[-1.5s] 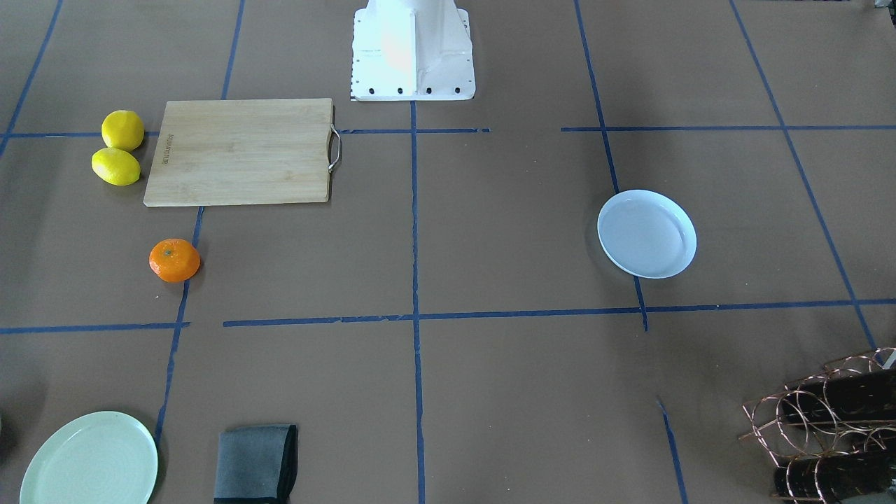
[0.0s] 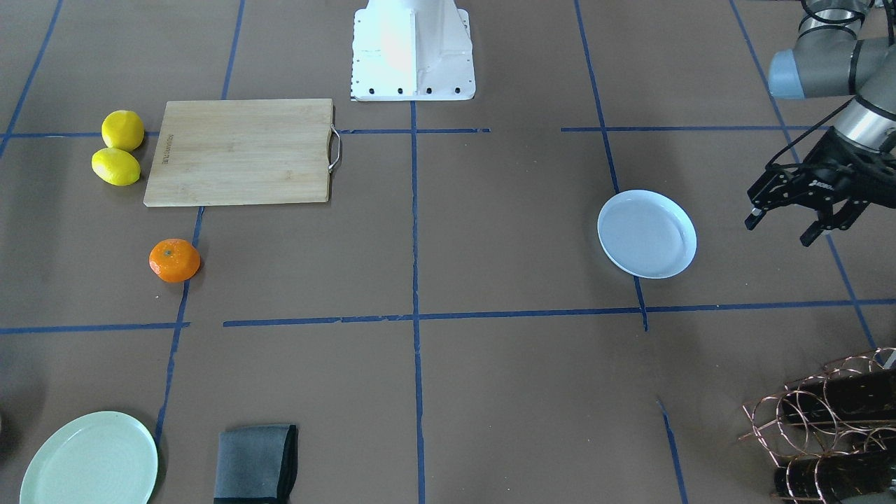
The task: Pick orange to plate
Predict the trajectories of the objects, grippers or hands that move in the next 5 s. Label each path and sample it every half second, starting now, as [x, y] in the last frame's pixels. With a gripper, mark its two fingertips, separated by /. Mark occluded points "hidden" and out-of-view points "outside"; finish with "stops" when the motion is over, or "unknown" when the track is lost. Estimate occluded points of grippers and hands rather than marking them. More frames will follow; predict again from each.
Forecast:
light blue plate: [647, 234] [647, 234] [647, 234] [632, 237] [600, 244] [567, 252] [483, 250] [417, 249] stops
robot's left gripper: [801, 245]/[749, 229] [737, 243]/[698, 237] [707, 243]/[674, 240] [693, 245]/[682, 244] [676, 241]/[675, 240] [623, 253]/[622, 253] [500, 251]/[499, 251] [464, 248]/[462, 248] [478, 243]/[448, 241] [564, 229]/[511, 219] [786, 234]/[719, 218]

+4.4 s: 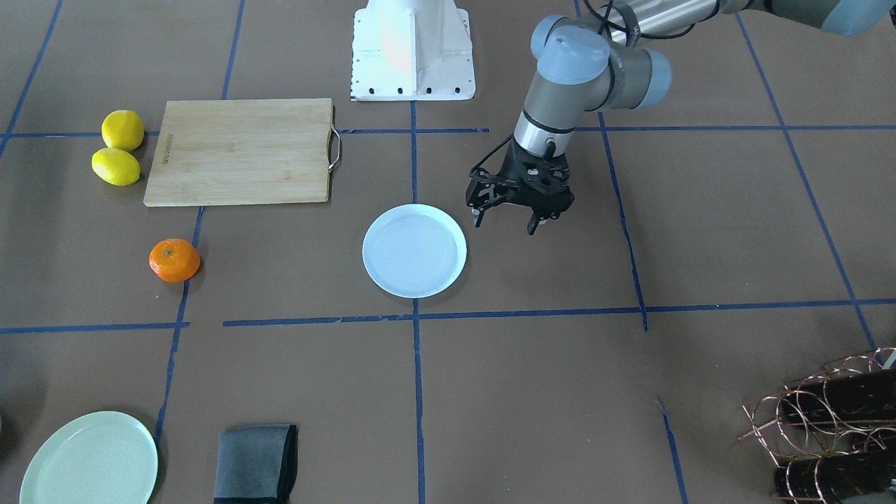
orange: [175, 260] [175, 260] [175, 260] [175, 260] [175, 260] [175, 260] [175, 260] [175, 260] [182, 260] [239, 260] [302, 260]
robot's left gripper: [526, 233]/[477, 224] [715, 234]/[652, 219] outside/[865, 204] outside outside stops
robot's right gripper: outside outside outside outside [44, 241]/outside [161, 256]/[102, 275] [192, 256]/[136, 271] [195, 259]/[140, 272] [201, 256]/[148, 270] [215, 261]/[173, 273] [329, 258]/[288, 267]

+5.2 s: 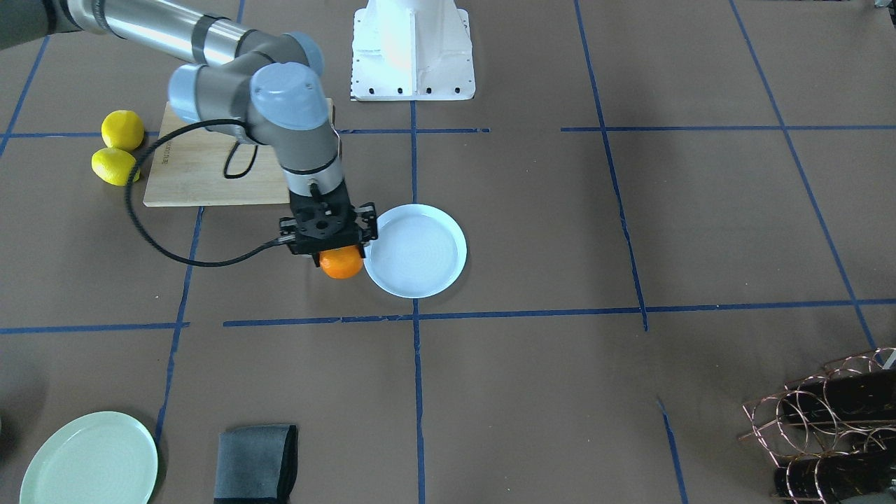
orange: [340, 258] [415, 255] stops
robot's right gripper: [381, 257]/[340, 264] [445, 256]/[406, 260] [438, 257]/[400, 260] [437, 258]/[385, 263] [300, 280]/[237, 295] [51, 297]/outside outside outside outside outside outside

